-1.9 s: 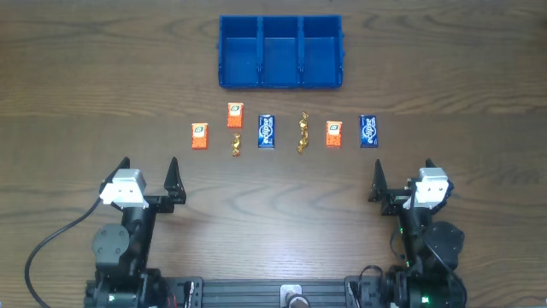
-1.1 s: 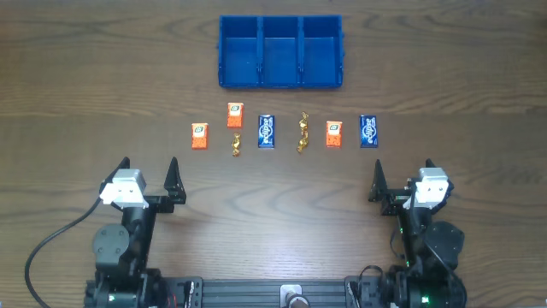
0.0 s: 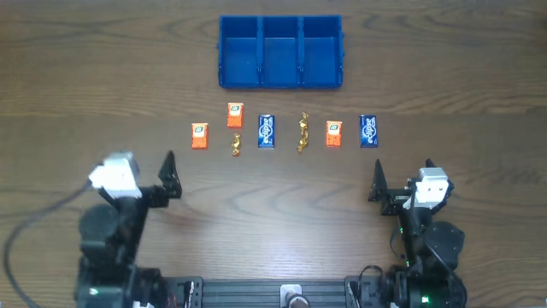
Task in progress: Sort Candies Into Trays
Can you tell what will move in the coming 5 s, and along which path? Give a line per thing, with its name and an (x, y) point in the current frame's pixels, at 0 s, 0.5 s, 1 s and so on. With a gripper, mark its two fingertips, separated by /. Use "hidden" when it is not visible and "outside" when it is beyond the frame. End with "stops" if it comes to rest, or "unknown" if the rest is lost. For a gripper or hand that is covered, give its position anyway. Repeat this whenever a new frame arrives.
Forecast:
orange Tic Tac box: (199, 136) (199, 136) (199, 136) (199, 136) (199, 136) (199, 136) hidden hidden hidden (241, 68) hidden
robot's left gripper: (125, 150)/(171, 150) (153, 105)/(197, 106) (180, 135)/(217, 135) (182, 136)/(218, 136) (184, 138)/(215, 138) (193, 136)/(205, 137) (203, 58)/(218, 58) (230, 40)/(243, 40) (228, 45)/(241, 45) (219, 45)/(257, 45) (215, 83)/(256, 82)

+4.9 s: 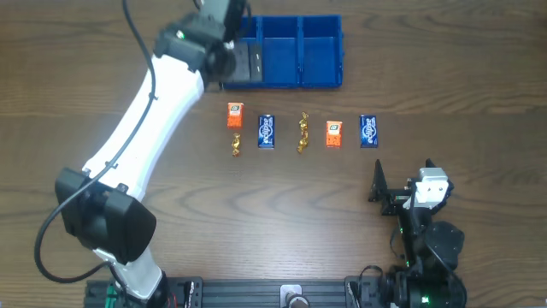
orange Tic Tac box: (235, 115) (235, 115) hidden hidden hidden hidden hidden hidden (239, 67) hidden hidden
robot's left gripper: (211, 64)/(254, 63) (217, 111)/(252, 111) (221, 119)/(251, 119) (227, 119)/(243, 119) (228, 103)/(240, 103) (229, 30)/(243, 30) (226, 44)/(240, 44) (227, 45)/(240, 45) (215, 46)/(253, 45) (202, 33)/(247, 29) (269, 51)/(318, 56)

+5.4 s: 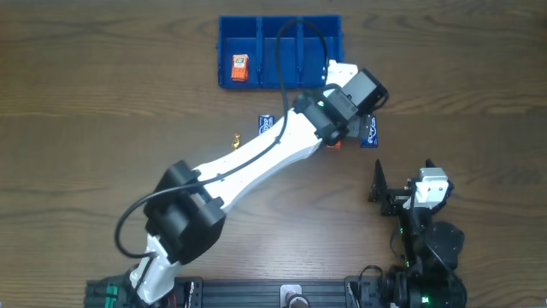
orange Tic Tac box: (333, 133) hidden hidden hidden hidden hidden hidden hidden hidden hidden (242, 66)
robot's left gripper: (317, 106)/(358, 112) (315, 130)/(352, 134) (320, 133)/(349, 136) (327, 133)/(339, 135) (327, 60)/(342, 61) (221, 5)/(236, 3) (226, 40)/(240, 40) (231, 42)/(244, 42) (231, 43)/(244, 43) (218, 42)/(255, 41) (161, 0)/outside

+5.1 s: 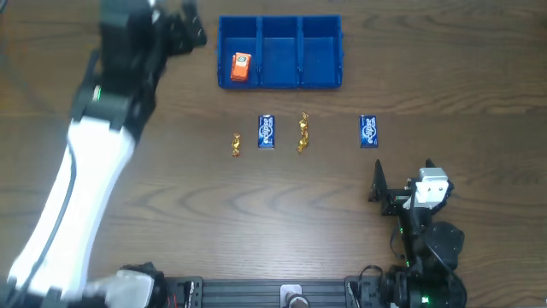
robot's left gripper: (145, 10)/(194, 2) (95, 112)/(149, 108) (116, 150)/(164, 150) (125, 157)/(170, 158) stops
robot's right gripper: (379, 161)/(426, 160) (379, 161)/(426, 160) (379, 161)/(426, 160) (379, 161)/(426, 160) (379, 161)/(426, 160) (379, 161)/(426, 160) (379, 156)/(425, 154) (378, 116)/(424, 118) (351, 126)/(390, 127) (354, 129)/(392, 128) (357, 130)/(384, 129)

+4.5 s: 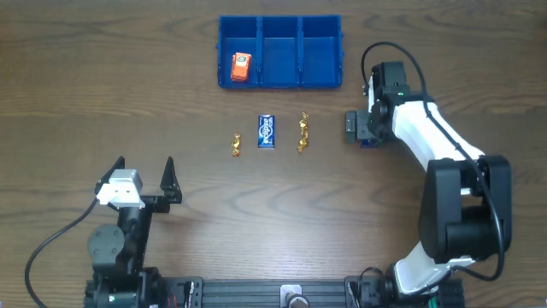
blue Eclipse mint pack: (368, 131) (368, 131) (368, 131) hidden hidden hidden hidden hidden hidden hidden (282, 66)
robot's right gripper: (354, 129)/(392, 128) (357, 130)/(384, 129) (363, 130)/(377, 130) (363, 128)/(376, 128) (289, 51)/(306, 49) (269, 48)/(283, 46) (278, 40)/(293, 40) (277, 44)/(291, 44) (264, 44)/(304, 43) (250, 105)/(290, 102) (248, 130)/(286, 129)

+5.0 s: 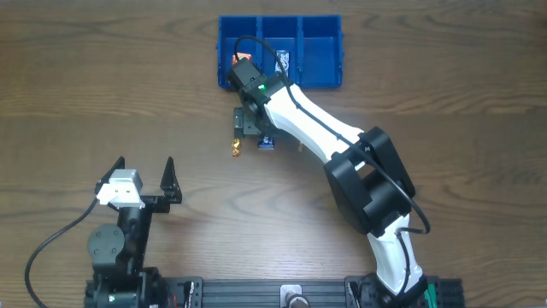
blue Eclipse mint pack: (267, 132) (267, 132) (268, 130) hidden hidden hidden hidden (285, 44) stops
robot's right gripper: (248, 130)/(286, 129) (254, 133)/(281, 132) (262, 132)/(274, 132) (259, 48)/(275, 48) (278, 38)/(292, 38) (276, 42)/(290, 41) (267, 43)/(301, 42) (223, 112)/(258, 107) (219, 142)/(251, 137) (225, 146)/(249, 144) (233, 146)/(239, 145)

